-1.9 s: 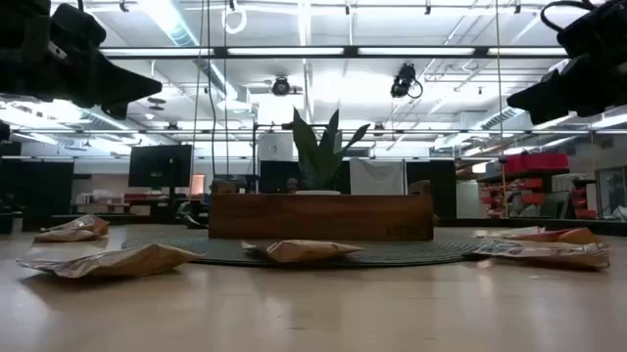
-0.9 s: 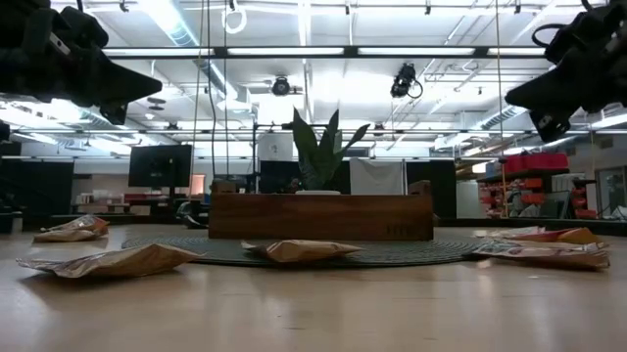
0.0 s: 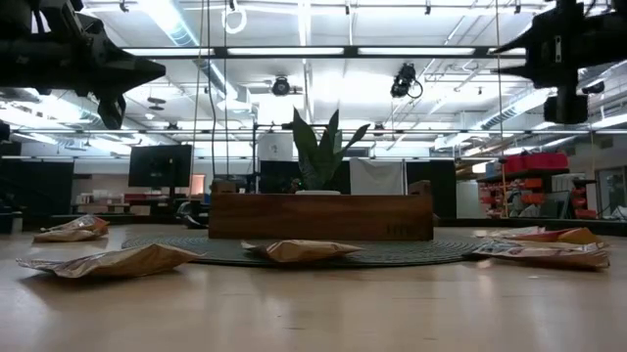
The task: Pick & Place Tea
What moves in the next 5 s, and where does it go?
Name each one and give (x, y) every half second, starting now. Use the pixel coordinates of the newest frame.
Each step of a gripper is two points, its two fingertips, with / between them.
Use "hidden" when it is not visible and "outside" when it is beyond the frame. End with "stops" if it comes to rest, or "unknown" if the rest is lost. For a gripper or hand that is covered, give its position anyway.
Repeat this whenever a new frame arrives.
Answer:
orange tea packet: (511, 234) (511, 234) (511, 234) (511, 234) (515, 228) (496, 201) (483, 119) (432, 85) (401, 58) (379, 37) (375, 31)
robot's left gripper: (166, 73)/(166, 73) (166, 67)/(166, 67) (166, 64)/(166, 63) (166, 64)/(166, 63) (166, 63)/(166, 63) (167, 49)/(166, 48) (182, 78)/(179, 50) (217, 61)/(216, 33) (287, 28)/outside (348, 17)/outside (350, 16)/outside
robot's right gripper: (491, 58)/(493, 75) (524, 157)/(566, 182) (517, 210)/(559, 236) (524, 223)/(551, 239) (536, 235)/(538, 236) (505, 197)/(505, 197) (486, 121)/(486, 121) (434, 87)/(434, 87) (383, 45)/(383, 45) (374, 35)/(374, 35) (392, 37)/(392, 37)

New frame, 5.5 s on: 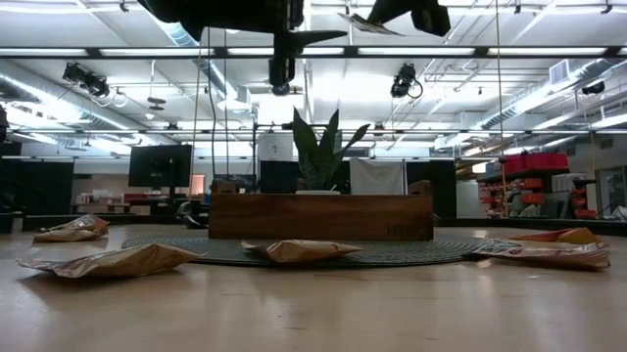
orange tea packet: (371, 25) (366, 22) (361, 12) hidden hidden hidden hidden hidden (360, 1) (378, 51) (372, 108)
robot's left gripper: (345, 33)/(349, 0) (344, 20)/(345, 12) (340, 7)/(340, 6) outside outside outside outside outside outside outside outside
robot's right gripper: (372, 23)/(372, 23) (367, 19)/(367, 19) outside/(374, 4) outside outside outside outside outside outside (393, 41)/(393, 41) (382, 93)/(382, 93)

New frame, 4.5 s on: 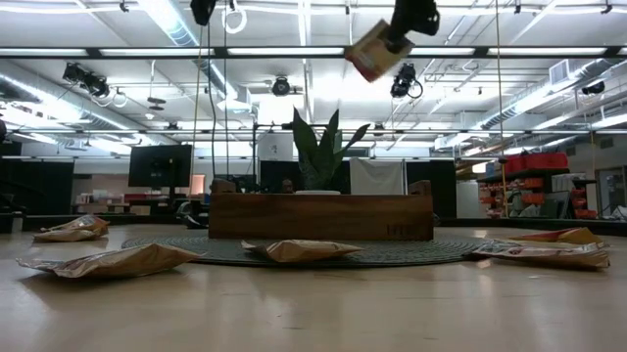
orange tea packet: (378, 51) (372, 108) (379, 146) (387, 180) (395, 196) (401, 197) (400, 200) (401, 207) stops
wooden tea box: (320, 214) (320, 214) (320, 214) (322, 214) (333, 214) (340, 214) stops
robot's left gripper: outside outside outside outside outside outside outside outside (250, 4)/outside stops
robot's right gripper: (393, 41)/(393, 41) (382, 93)/(382, 93) (386, 138)/(386, 138) (397, 163)/(397, 163) (397, 179)/(397, 179) (408, 177)/(408, 177) (409, 175)/(407, 176) (365, 90)/(367, 100) (353, 26)/(358, 38) (408, 94)/(418, 109) (438, 167)/(458, 184)

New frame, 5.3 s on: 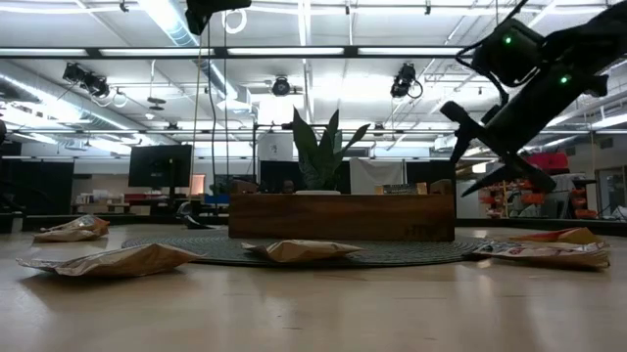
black tea packet: hidden hidden hidden hidden hidden hidden hidden (373, 45) (360, 16) hidden hidden
robot's left gripper: (250, 5)/outside (250, 6)/outside (249, 7)/outside (248, 12)/outside (248, 13)/outside (248, 13)/outside (251, 7)/outside (253, 9)/outside (255, 4)/outside (255, 3)/outside outside
robot's right gripper: (442, 179)/(461, 196) (428, 202)/(446, 219) (421, 209)/(438, 226) (416, 214)/(432, 231) (405, 224)/(410, 228) (392, 207)/(392, 207) (396, 131)/(396, 131) (387, 45)/(387, 45) (360, 8)/(360, 8) outside outside

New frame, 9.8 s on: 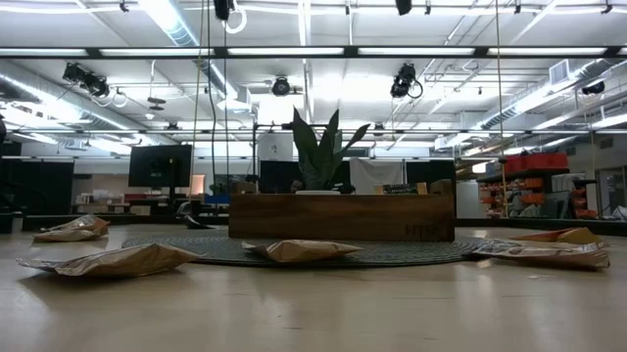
black tea packet: hidden (288, 4) (301, 31) (301, 32) (302, 32) (303, 32) (317, 55) (332, 77) (349, 129) (340, 162) (336, 191)
robot's left gripper: outside outside (286, 24)/(286, 24) (287, 25)/(287, 25) (287, 25)/(287, 25) (287, 25)/(287, 24) (275, 30)/(276, 17) (248, 4)/outside outside stops
robot's right gripper: outside outside outside outside/(308, 16) (307, 14)/(308, 23) (311, 21)/(311, 22) (321, 32)/(321, 32) (338, 57)/(338, 57) (353, 114)/(353, 114) (345, 145)/(345, 145) (339, 172)/(339, 172)

